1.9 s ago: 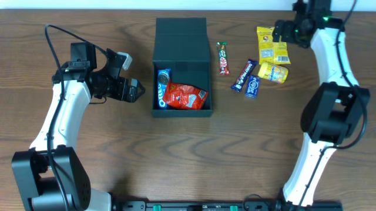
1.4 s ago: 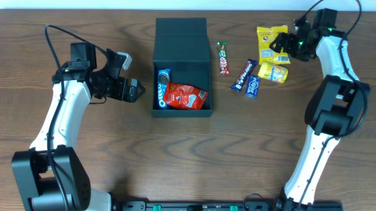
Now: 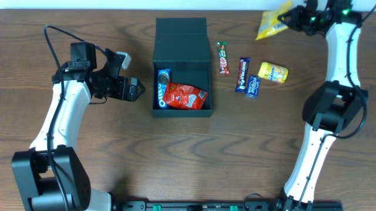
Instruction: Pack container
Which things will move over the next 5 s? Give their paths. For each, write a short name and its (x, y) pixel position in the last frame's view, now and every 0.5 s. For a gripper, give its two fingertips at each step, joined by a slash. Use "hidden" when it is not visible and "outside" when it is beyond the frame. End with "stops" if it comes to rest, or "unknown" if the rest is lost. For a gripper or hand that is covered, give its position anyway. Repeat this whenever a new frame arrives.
yellow snack bag: (274, 21) (245, 34) (201, 54) (183, 73) (184, 92) (182, 96) stops
left gripper: (145, 87)/(143, 91) (142, 87)/(141, 90) (130, 84)/(129, 88) (122, 83)/(122, 87) stops
right gripper: (279, 20)/(278, 17) (253, 30)/(252, 27) (209, 51)/(207, 48) (191, 69)/(189, 67) (191, 87)/(189, 85) (190, 90)/(188, 88) (189, 89)/(188, 87) (192, 88)/(190, 86) (193, 87)/(190, 86) (190, 91)/(187, 89) (188, 97)/(185, 95)

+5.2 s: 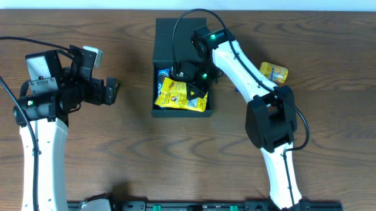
right gripper: (192, 100)/(188, 98) (198, 97)/(195, 96) (204, 93)/(201, 91) (202, 99)/(198, 97) (199, 105)/(195, 103) (194, 103)/(190, 101) (187, 88)/(183, 87) (190, 101)/(186, 98) (191, 102)/(187, 100) (220, 88)/(216, 84) (250, 74)/(245, 67)

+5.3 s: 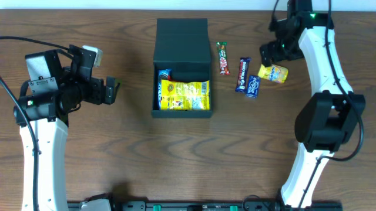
yellow Mentos bottle: (273, 73) (273, 72) (273, 72) (272, 69) (271, 66) (269, 65) (269, 64) (264, 63) (256, 59) (217, 47) (194, 61)
right gripper: (267, 66)/(263, 57) (271, 73)/(268, 60) (274, 80)/(274, 63) (273, 77)/(274, 60) (269, 74)/(274, 59) (267, 73)/(273, 58) (267, 72)/(273, 57) (261, 70)/(268, 56) (253, 66)/(261, 53) (218, 55)/(223, 41) (198, 69)/(200, 54)

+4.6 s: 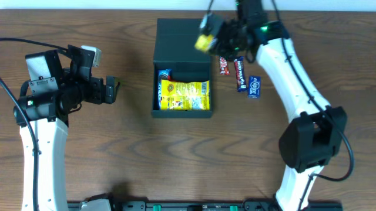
yellow Mentos bottle: (209, 45) (191, 65) (193, 70) (195, 75) stops
right gripper: (210, 53)/(214, 39) (196, 73)/(196, 58) (195, 77)/(196, 63) (195, 80)/(196, 68) (206, 81)/(209, 69) (223, 81)/(229, 73) (240, 81)/(250, 77) (245, 85)/(257, 82) (246, 86)/(259, 83) stops

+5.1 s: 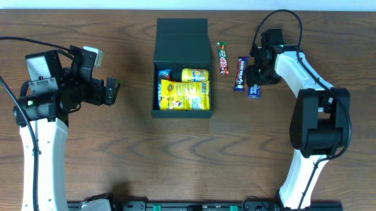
blue Eclipse gum pack: (254, 87) (256, 87) (239, 75) (223, 64) (210, 60) (202, 68) (197, 73) stops
right gripper: (248, 86)/(260, 84) (250, 84)/(261, 83) (234, 74)/(243, 71) (218, 63)/(226, 58) (205, 61)/(212, 55) (196, 70)/(203, 63) (191, 75)/(198, 68) (189, 72)/(198, 67) (190, 68)/(199, 64) (195, 67)/(199, 63) (200, 66)/(199, 62)

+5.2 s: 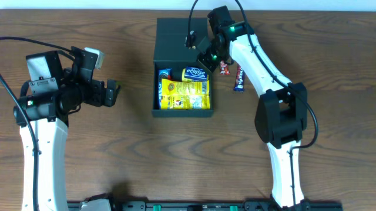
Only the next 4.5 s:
blue Eclipse gum pack: (195, 74) (192, 77) (192, 78) (191, 78) stops
right gripper: (201, 66)/(199, 62) (202, 70)/(199, 66) (198, 72)/(195, 69) (194, 75)/(190, 72) (190, 76)/(187, 73) (189, 73)/(185, 70) (188, 70)/(184, 67) (196, 62)/(193, 57) (228, 56)/(231, 52) (236, 67)/(245, 66)

